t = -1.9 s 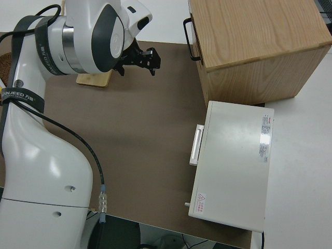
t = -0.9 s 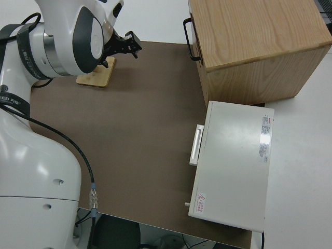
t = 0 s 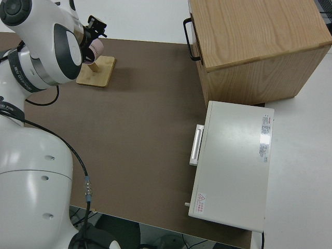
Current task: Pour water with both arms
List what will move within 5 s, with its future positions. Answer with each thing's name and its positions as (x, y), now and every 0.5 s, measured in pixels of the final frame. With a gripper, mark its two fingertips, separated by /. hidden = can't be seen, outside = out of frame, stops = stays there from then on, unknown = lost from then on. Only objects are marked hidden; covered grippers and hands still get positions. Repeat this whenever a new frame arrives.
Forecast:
robot's right gripper: (99, 37)/(86, 59) (92, 42)/(82, 64) (94, 44)/(84, 64) (96, 42)/(85, 61) (95, 41)/(86, 58) (93, 43)/(86, 54) (95, 46)/(89, 54) (95, 47)/(90, 54) (97, 48)/(94, 53) stops

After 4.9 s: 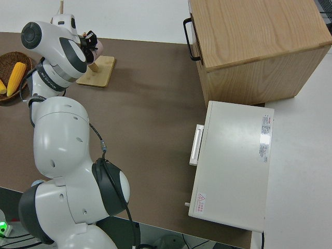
pink mug: (92, 51) (91, 52) (91, 52) (91, 52) (91, 52) (94, 51) (108, 51) (122, 51) (118, 68) (92, 78) (57, 85)
robot's right gripper: (96, 48)/(93, 52) (95, 47)/(94, 48) (95, 46)/(95, 47) (95, 46)/(95, 47) (95, 46)/(95, 47) (98, 46)/(97, 46) (106, 44)/(105, 45) (131, 42)/(130, 43) (129, 73)/(128, 73) (90, 83)/(88, 83) (58, 89)/(57, 89)

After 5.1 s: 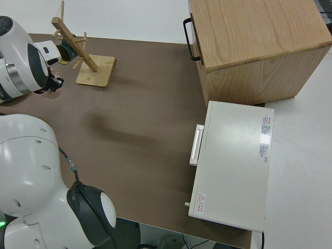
pink mug: (48, 87) (40, 92) (32, 97) (33, 101) (35, 104) stops
robot's left gripper: outside outside outside outside outside outside outside outside outside outside (6, 125)/outside
robot's right gripper: (55, 90)/(53, 90) (44, 97)/(43, 97) (38, 104)/(37, 104) (37, 106)/(36, 106) (41, 112)/(40, 112) (41, 112)/(37, 110) (47, 113)/(29, 106) (49, 104)/(30, 97) (70, 88)/(51, 89) (103, 70)/(82, 74) (139, 68)/(116, 73)

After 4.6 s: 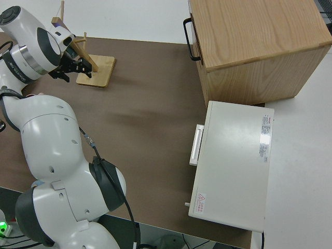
small clear bottle: (1, 125) (6, 126) (12, 128) hidden hidden hidden hidden hidden hidden hidden hidden
robot's left gripper: outside (7, 125)/outside (16, 125)/(7, 121) (17, 125)/(8, 122) (17, 124)/(8, 121) (14, 124)/(5, 121) (14, 123)/(4, 121) stops
robot's right gripper: (111, 67)/(89, 72) (143, 70)/(119, 75) (156, 78)/(130, 80) (158, 77)/(130, 78) (156, 76)/(127, 77) stops

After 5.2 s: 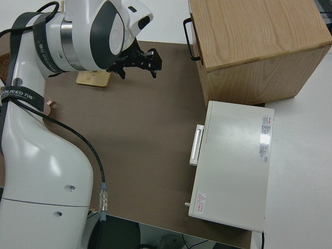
robot's left gripper: (12, 124)/(2, 121) (13, 124)/(2, 121) (18, 120)/(8, 118) (15, 123)/(4, 121) outside outside outside outside outside outside outside

